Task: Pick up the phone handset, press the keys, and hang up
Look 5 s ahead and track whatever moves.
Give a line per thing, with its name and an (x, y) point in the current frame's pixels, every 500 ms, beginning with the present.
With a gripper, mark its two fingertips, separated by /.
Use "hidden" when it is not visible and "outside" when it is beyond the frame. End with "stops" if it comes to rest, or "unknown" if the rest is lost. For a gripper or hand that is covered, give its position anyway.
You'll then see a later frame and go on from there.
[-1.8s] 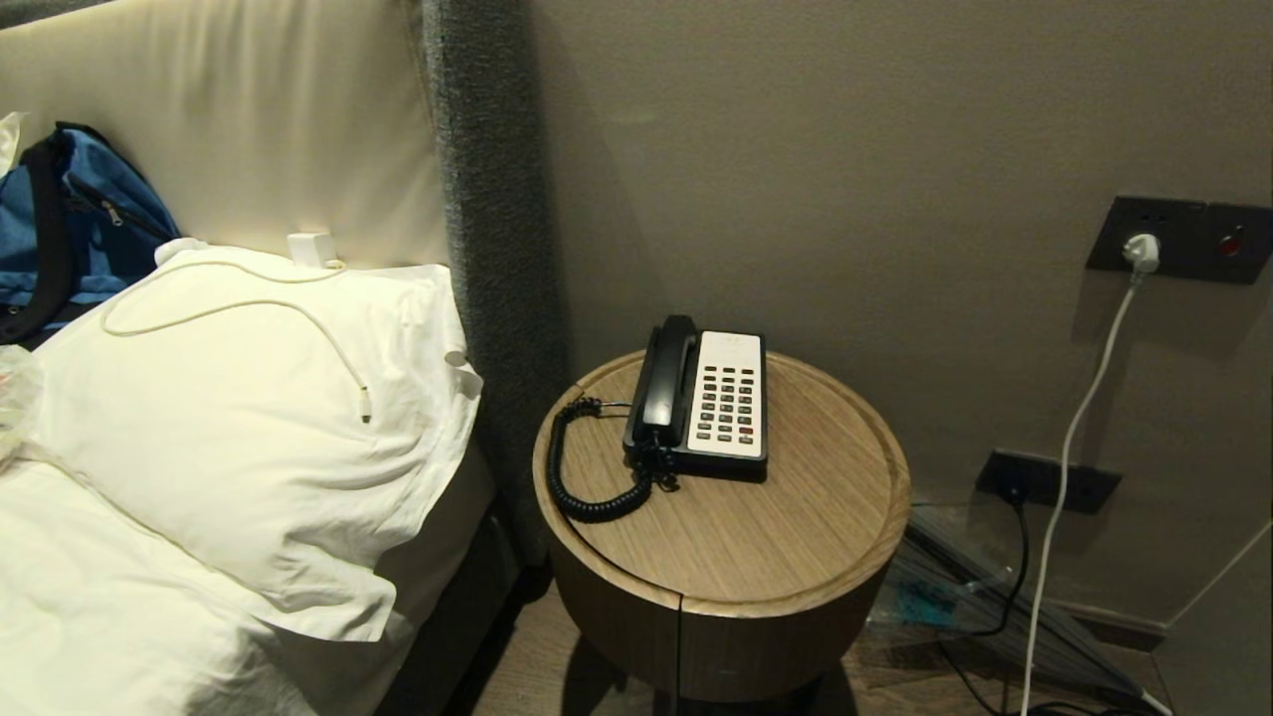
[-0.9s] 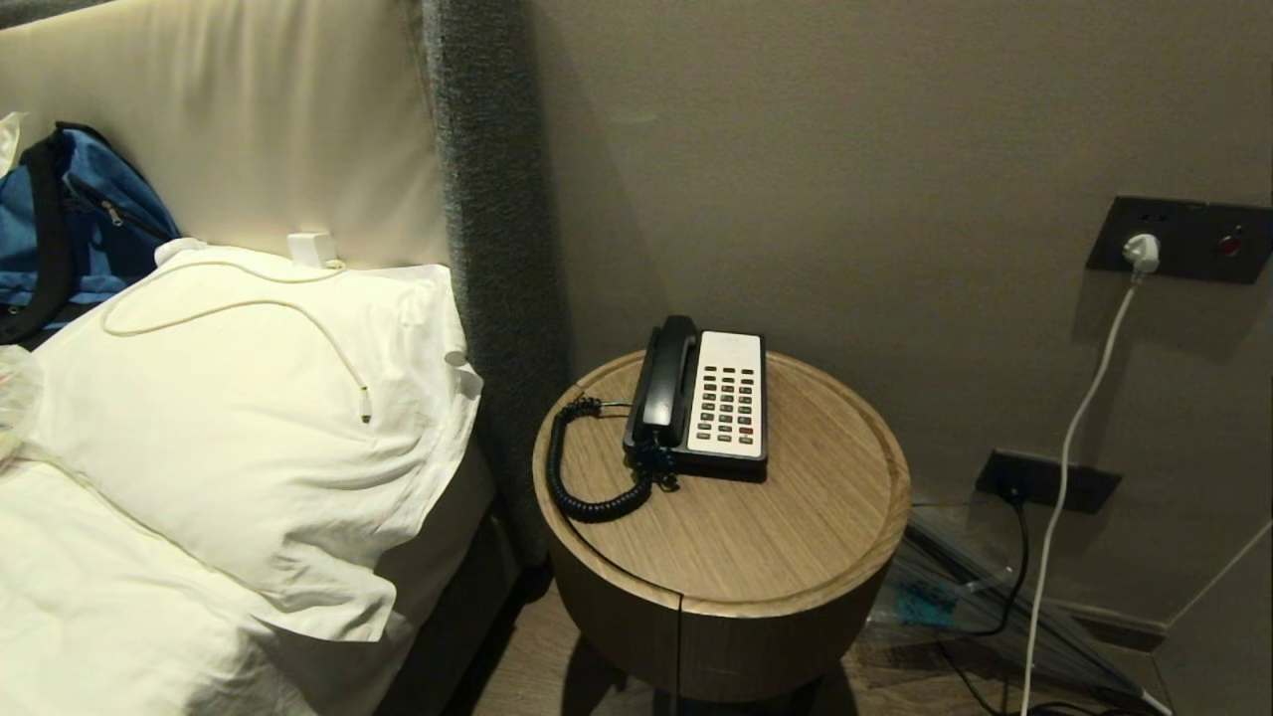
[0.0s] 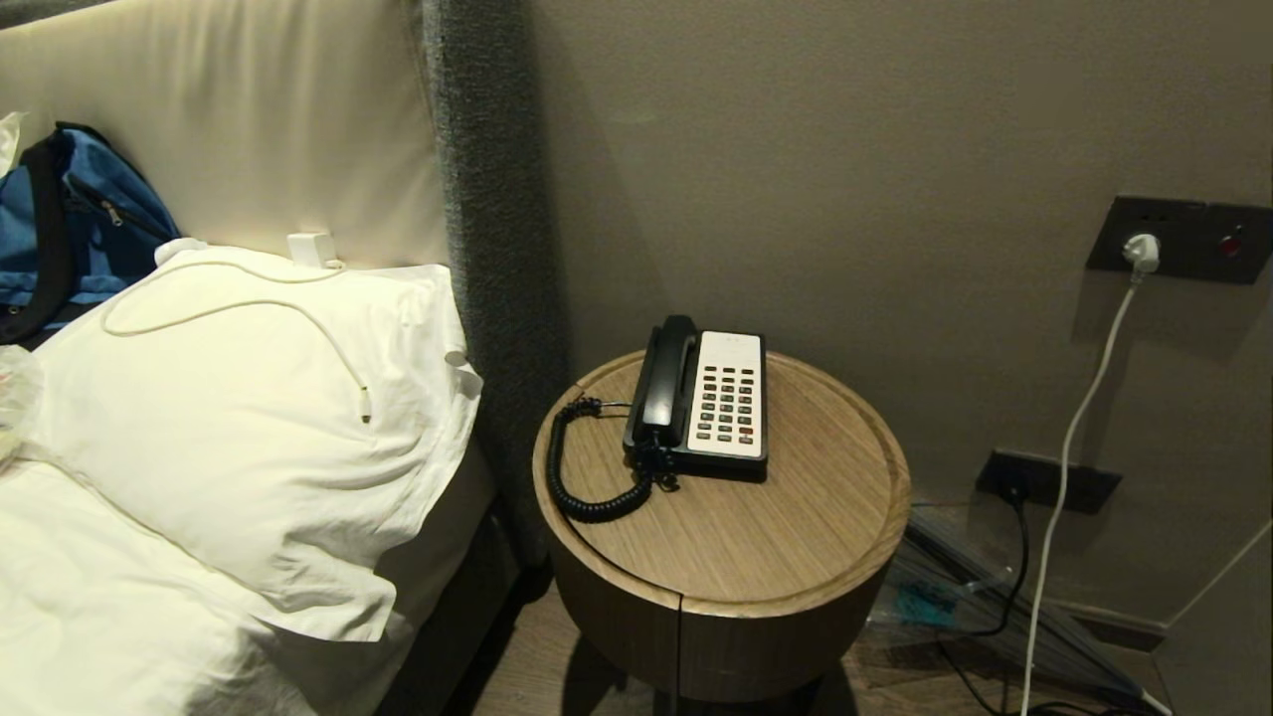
black phone handset: (664, 382) (666, 376) (670, 358) (674, 340) (678, 324) (683, 313) stops
telephone base with keypad: (702, 406) (704, 400) (709, 382) (717, 366) (725, 352) (733, 343) (738, 338) stops

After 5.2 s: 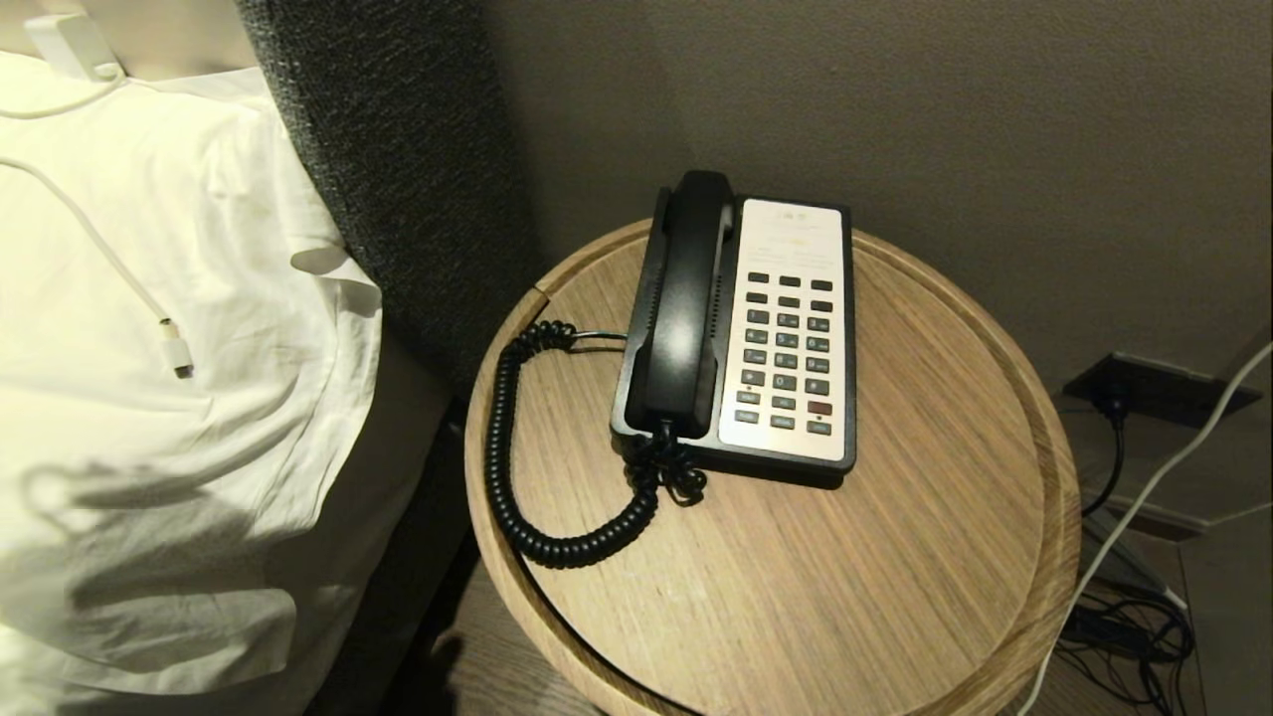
robot's left gripper: (3, 301)/(5, 300) (355, 225)/(359, 225) (484, 232)/(489, 232) (574, 236)/(580, 237) (640, 232)/(646, 233) (648, 261)/(704, 272) (612, 256)/(732, 281) (606, 262)/(745, 296) (622, 264)/(765, 300) (616, 266)/(759, 301) (620, 267)/(735, 294)

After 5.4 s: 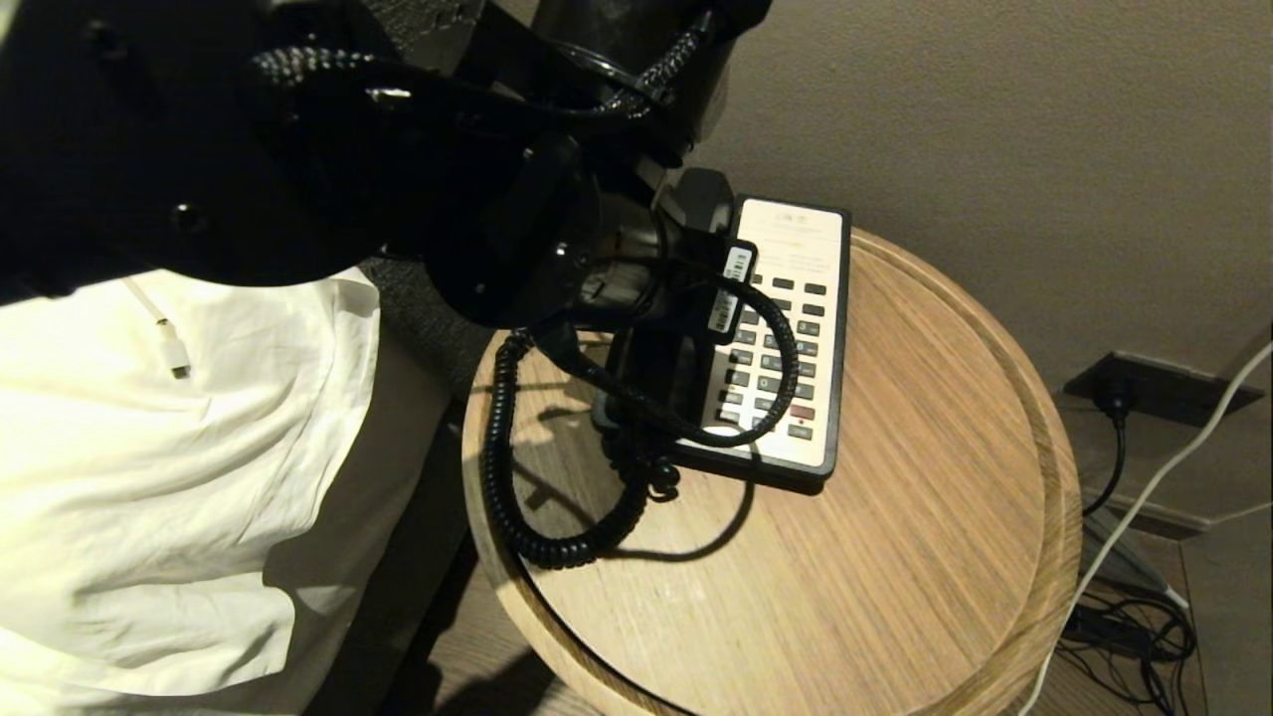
black phone handset: (676, 302) (673, 299) (658, 292) (641, 279) (609, 253) (491, 166) (373, 79) (264, 17) (201, 5) (148, 12) (132, 12)
robot's left gripper: (651, 277)/(708, 291) (650, 275)/(706, 289) (643, 260)/(700, 272) (639, 239)/(699, 250) (612, 205)/(676, 213) (517, 150)/(588, 142) (360, 107)/(420, 47) (104, 100)/outside outside outside outside

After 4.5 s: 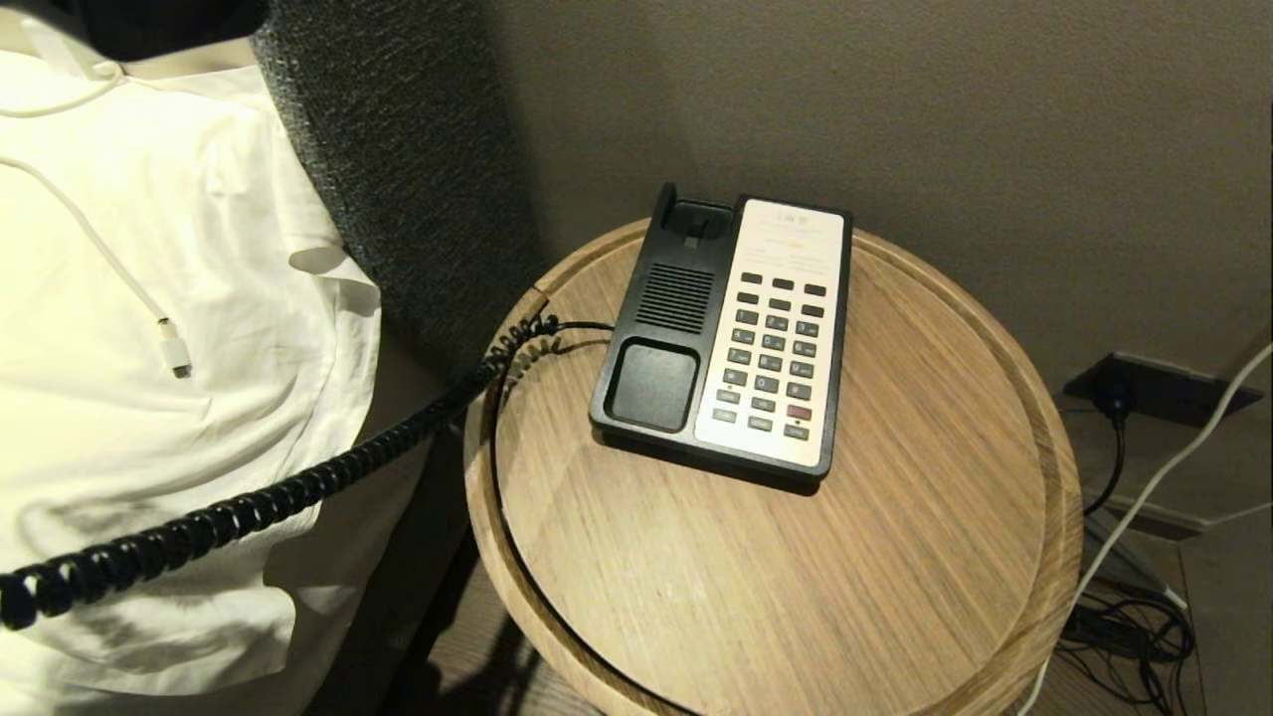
black phone handset: (149, 12) (133, 12) (117, 12) (102, 10) (93, 11) (91, 16) (99, 16) (114, 16) (122, 17) stops
robot's right gripper: outside outside outside outside outside outside outside (1153, 290)/(1155, 291) (951, 291)/(953, 291) (843, 281)/(846, 281) (793, 296)/(796, 296)

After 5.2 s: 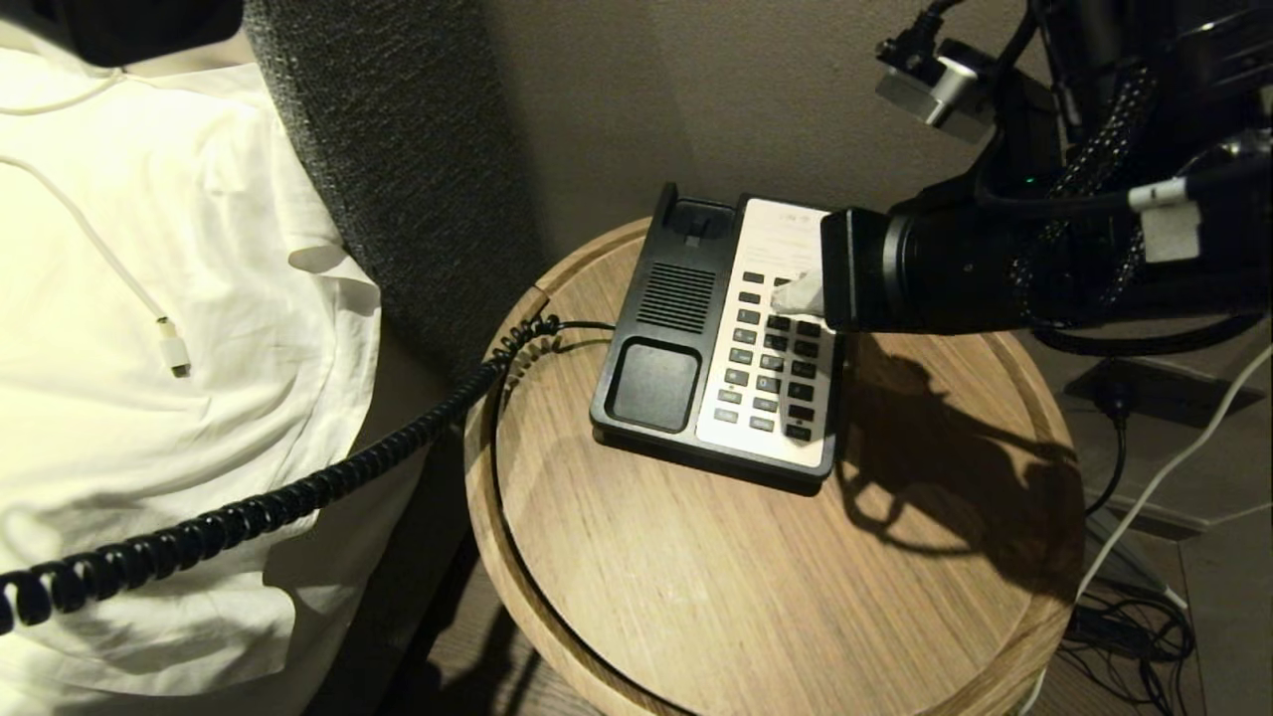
robot's right gripper: (780, 306)/(783, 306) (759, 312)/(761, 312) (745, 306)/(748, 306) (748, 316)/(750, 316) (749, 320)/(752, 320) (750, 322)/(752, 322) (781, 304)/(784, 304) (801, 330)/(803, 330) (792, 338)/(794, 338) (786, 345)/(789, 345) (780, 352)/(782, 352)

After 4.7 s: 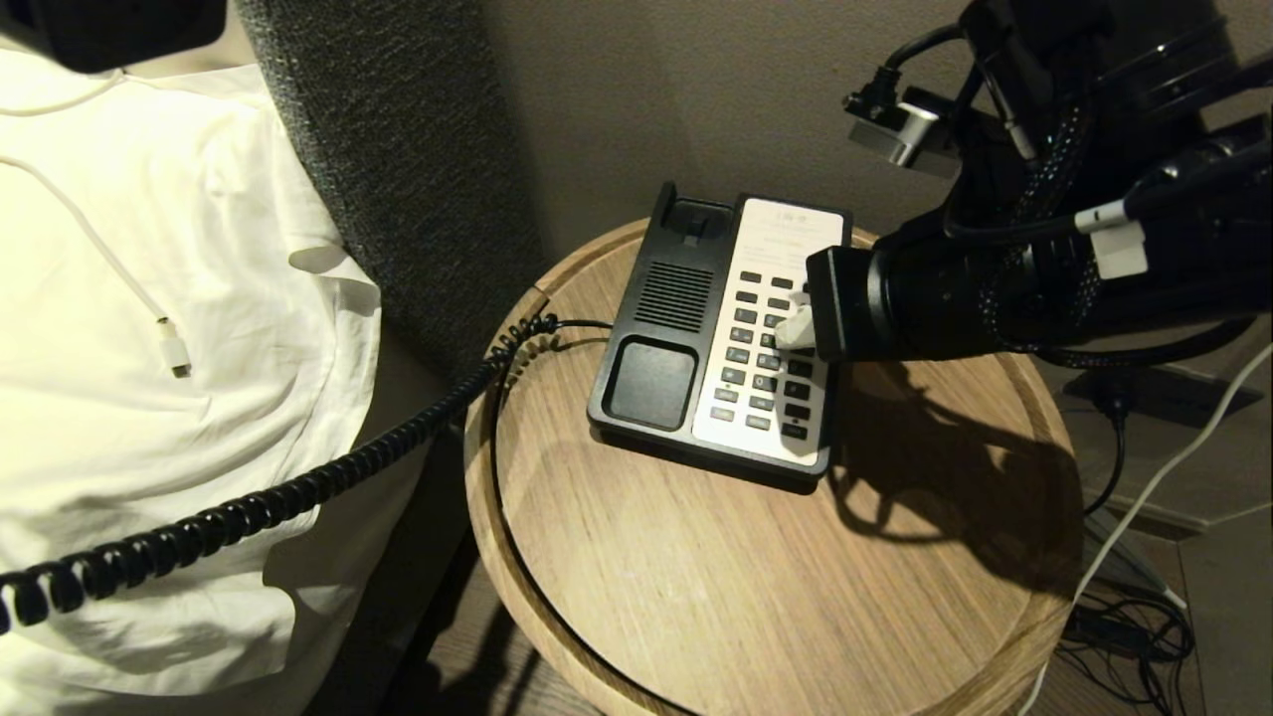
black phone handset: (107, 20) (106, 24) (103, 28) (101, 31) (99, 34) (94, 38) (91, 41) (89, 45) (89, 54) (86, 58) (84, 67)
robot's right gripper: (781, 346)/(783, 346) (779, 355)/(782, 355) (785, 349)/(787, 349) (792, 336)/(795, 336) (790, 355)/(793, 355) (776, 358)/(779, 358) (770, 365)/(773, 365) (770, 366)/(772, 366) (781, 354)/(784, 354) (795, 368)/(798, 368) (788, 386)/(791, 386)

